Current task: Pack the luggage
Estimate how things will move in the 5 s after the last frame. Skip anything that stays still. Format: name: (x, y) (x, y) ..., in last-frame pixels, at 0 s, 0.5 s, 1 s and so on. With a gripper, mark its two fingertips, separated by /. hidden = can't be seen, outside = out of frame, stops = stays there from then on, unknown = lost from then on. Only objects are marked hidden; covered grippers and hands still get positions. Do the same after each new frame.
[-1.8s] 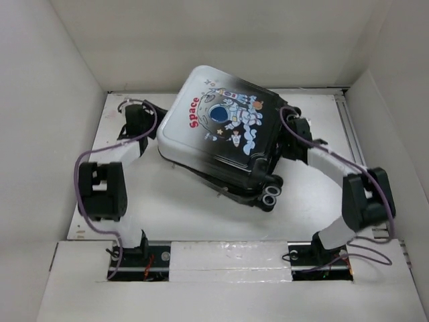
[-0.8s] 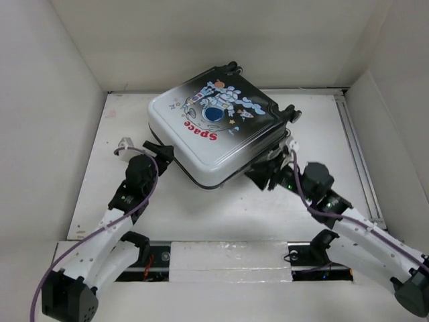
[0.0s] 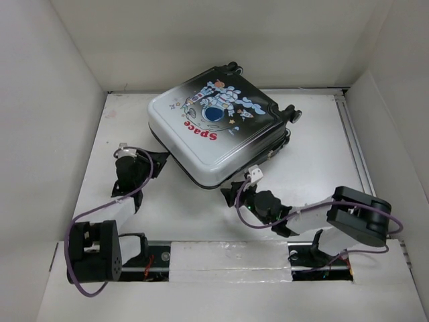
black and white space-print suitcase: (219, 125) (219, 124) (226, 124) (239, 123) (239, 123) (239, 123) (240, 124) (243, 124) (249, 124) (260, 127) (261, 130)
robot's left gripper: (164, 159)/(167, 154) (172, 162)/(174, 157) (192, 167)/(195, 163) (220, 175)/(222, 171) (206, 172)/(212, 167) (206, 177)/(212, 172) (209, 174)/(214, 169) (212, 171)/(216, 168) (216, 167)/(220, 164) (209, 161)/(214, 157) (173, 124)/(183, 109)
robot's right gripper: (221, 188)/(231, 182) (222, 180)/(222, 180) (250, 170)/(250, 170) (272, 158)/(272, 158) (273, 178)/(280, 178) (263, 180)/(271, 178) (261, 177)/(266, 175) (256, 180)/(256, 179) (247, 195)/(247, 195) (225, 192)/(225, 192) (216, 203)/(224, 197)

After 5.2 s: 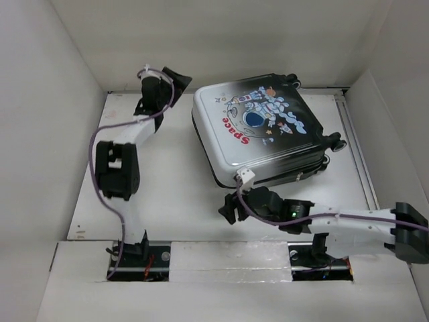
black and white space-print suitcase: (260, 131) (260, 131) (251, 126) (236, 124) (236, 131) (237, 131) (237, 131) (231, 131) (228, 130) (226, 129) (225, 128)
robot's left gripper: (180, 93)/(190, 79) (204, 94)/(215, 86) (190, 102)/(201, 95) (172, 131)/(181, 121) (165, 142)/(178, 130) (172, 142)/(187, 131) (167, 146)/(181, 134) (165, 144)/(179, 132) (162, 148)/(175, 139) (182, 162)/(194, 162) (193, 182)/(205, 183)
robot's right gripper: (219, 208)/(231, 199) (283, 177)/(283, 177) (294, 151)/(294, 151) (288, 125)/(288, 125) (296, 134)/(306, 136) (298, 168)/(298, 169) (285, 178)/(291, 178) (275, 177)/(281, 176) (266, 183)/(276, 179) (263, 182)/(268, 180) (262, 183)/(262, 183)

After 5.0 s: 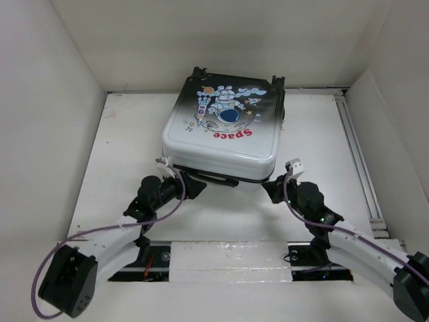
black and white space-print suitcase: (225, 128) (225, 126) (227, 123) (227, 123) (227, 123) (228, 123) (233, 121) (237, 121) stops
robot's left gripper: (193, 182)/(205, 183) (216, 170)/(230, 172) (219, 168)/(233, 170) (219, 169)/(232, 170) (218, 170)/(232, 171) (219, 170)/(232, 171) (229, 169)/(242, 170) (235, 170)/(247, 171) (216, 162)/(231, 163) (143, 124)/(154, 107) (171, 117)/(179, 103)
robot's right gripper: (262, 183)/(262, 183) (260, 189)/(260, 189) (249, 193)/(249, 193) (272, 175)/(279, 174) (261, 176)/(269, 174) (263, 177)/(263, 177) (261, 185)/(261, 185) (253, 186)/(253, 186) (245, 180)/(245, 180) (247, 182)/(247, 182) (242, 181)/(242, 181)

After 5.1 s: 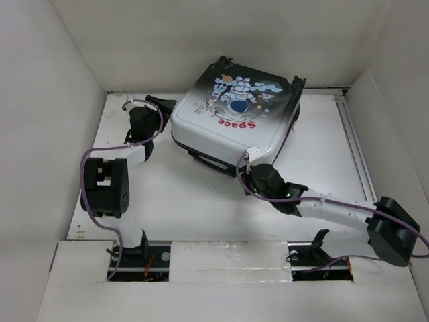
black and white space-print suitcase: (235, 118) (237, 117) (246, 118) (249, 119) (239, 119) (226, 121) (220, 124) stops
robot's left gripper: (169, 117)/(177, 102) (175, 118)/(184, 106) (177, 129)/(190, 117) (176, 113)/(189, 100) (176, 137)/(187, 123) (162, 163)/(173, 148) (163, 176)/(180, 164) (159, 151)/(173, 139) (170, 153)/(187, 143) (177, 155)/(194, 147) (180, 155)/(197, 147)
robot's right gripper: (238, 180)/(238, 180) (237, 177)/(237, 177) (255, 155)/(261, 152) (313, 126)/(317, 127) (290, 122)/(293, 123) (273, 117)/(278, 117) (264, 98)/(274, 97) (284, 112)/(287, 111) (276, 156)/(280, 156) (269, 152)/(275, 150) (271, 150)/(271, 150)

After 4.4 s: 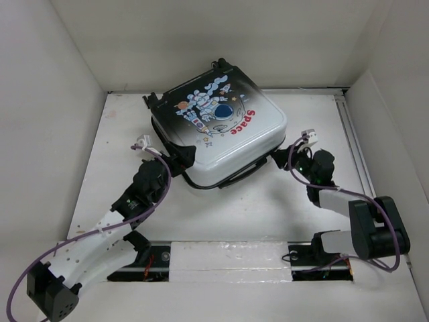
black and white space-print suitcase: (218, 126) (220, 126) (223, 126) (228, 125) (229, 125) (232, 129) (235, 135) stops
robot's left gripper: (177, 155)/(194, 146) (180, 155)/(197, 147) (178, 151)/(196, 142) (182, 148)/(198, 139) (180, 148)/(197, 137) (154, 104)/(164, 87) (162, 114)/(170, 96) (167, 107)/(169, 97) (169, 110)/(169, 97) (169, 117)/(166, 101) (170, 114)/(166, 98)
robot's right gripper: (270, 152)/(276, 150) (271, 150)/(271, 150) (263, 163)/(263, 163) (221, 186)/(221, 186) (192, 188)/(192, 188) (208, 197)/(208, 197) (222, 206)/(222, 206) stops

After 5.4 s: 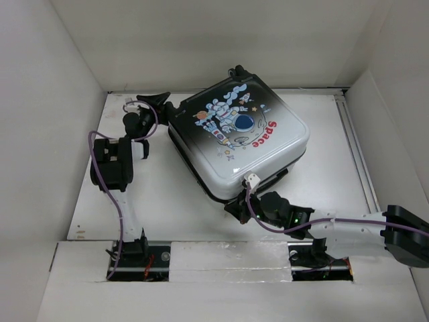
black and white space-print suitcase: (236, 136) (233, 136) (225, 135) (212, 135) (210, 133) (217, 132) (218, 131) (219, 130) stops
robot's left gripper: (173, 107)/(169, 93) (173, 105)/(169, 96) (151, 127)/(149, 118) (137, 144)/(139, 136) (143, 152)/(146, 143) (147, 145)/(150, 134) (145, 146)/(147, 135) (147, 139)/(152, 128) (144, 138)/(150, 127) (145, 134)/(150, 122) (145, 133)/(150, 122)
robot's right gripper: (224, 208)/(224, 208) (224, 208)/(224, 208) (244, 199)/(244, 199) (250, 191)/(250, 191) (262, 180)/(262, 180) (256, 190)/(256, 190) (245, 192)/(245, 192) (238, 193)/(238, 193) (259, 185)/(268, 182) (259, 176)/(268, 172) (256, 185)/(264, 179)

